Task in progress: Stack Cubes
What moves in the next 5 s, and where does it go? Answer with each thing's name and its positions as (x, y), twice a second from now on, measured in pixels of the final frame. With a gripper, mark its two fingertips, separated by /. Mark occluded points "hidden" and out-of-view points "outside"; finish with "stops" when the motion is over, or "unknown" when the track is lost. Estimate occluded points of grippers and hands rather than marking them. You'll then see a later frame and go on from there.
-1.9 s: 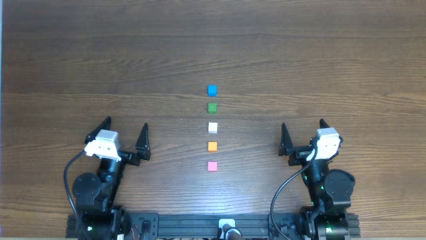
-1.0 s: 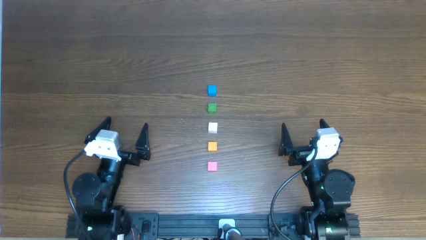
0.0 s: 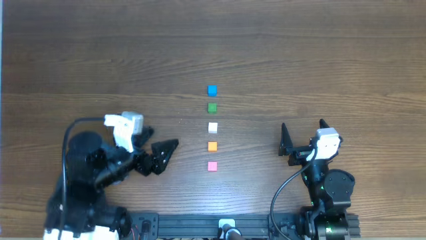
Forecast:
robot's left gripper: (152, 129)/(176, 139) (187, 146)/(210, 148) (199, 171)/(230, 167) (198, 169)/(227, 166) (197, 166)/(226, 165) (200, 166)/(223, 166) (205, 166)/(219, 166) (208, 166)/(217, 166) (210, 165)/(216, 165) (215, 121)/(222, 121) (213, 123)/(220, 123)

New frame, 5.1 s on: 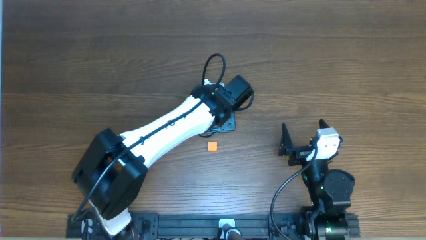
robot's left gripper: (213, 124)/(220, 124) (211, 125)/(218, 125) (211, 127)/(217, 127) (211, 127)/(217, 127) (211, 127)/(217, 127) (211, 125)/(217, 125) (211, 125)/(217, 124) (210, 125)/(218, 124) (204, 126)/(225, 125) (207, 150)/(228, 149) (206, 149)/(224, 148)

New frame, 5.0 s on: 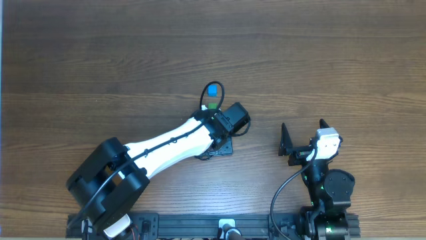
robot's left gripper: (206, 149)/(224, 148) (208, 150)/(220, 149) (211, 151)/(216, 150) (216, 128)/(222, 127) (210, 121)/(217, 120) (212, 124)/(218, 124) stops

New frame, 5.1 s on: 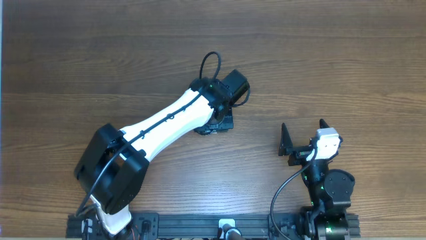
robot's left gripper: (210, 127)/(219, 126) (204, 124)/(232, 121) (184, 83)/(213, 73) (108, 19)/(149, 7) (72, 81)/(113, 84) (98, 113)/(136, 120) (108, 117)/(143, 123) stops
robot's right gripper: (283, 126)/(317, 122) (283, 126)/(317, 122) (283, 126)/(317, 122) (283, 126)/(317, 122) (283, 126)/(318, 122) (283, 126)/(318, 122) (283, 126)/(318, 122) (283, 126)/(318, 122) (283, 126)/(318, 122) (282, 123)/(318, 117) (286, 92)/(324, 87)

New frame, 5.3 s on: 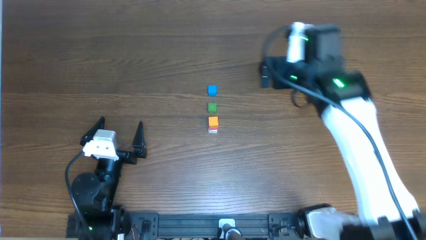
robot's right gripper: (259, 68)/(294, 67) (206, 100)/(237, 98) (199, 107)/(226, 105) (200, 109)/(222, 106) (206, 109)/(217, 108) (209, 108)/(213, 108) (207, 99)/(211, 98) (212, 96)/(217, 95) (208, 120)/(213, 120) (209, 119)/(214, 119) (210, 118)/(215, 117)

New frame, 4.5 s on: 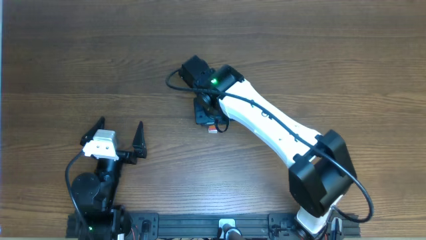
robot's right gripper: (209, 119)/(214, 119) (210, 118)/(215, 117) (210, 119)/(215, 119) (210, 119)/(215, 118) (206, 119)/(220, 118) (201, 112)/(225, 110) (203, 91)/(226, 88) (202, 92)/(222, 89) (204, 93)/(223, 90) (210, 92)/(217, 91) (211, 92)/(215, 91)

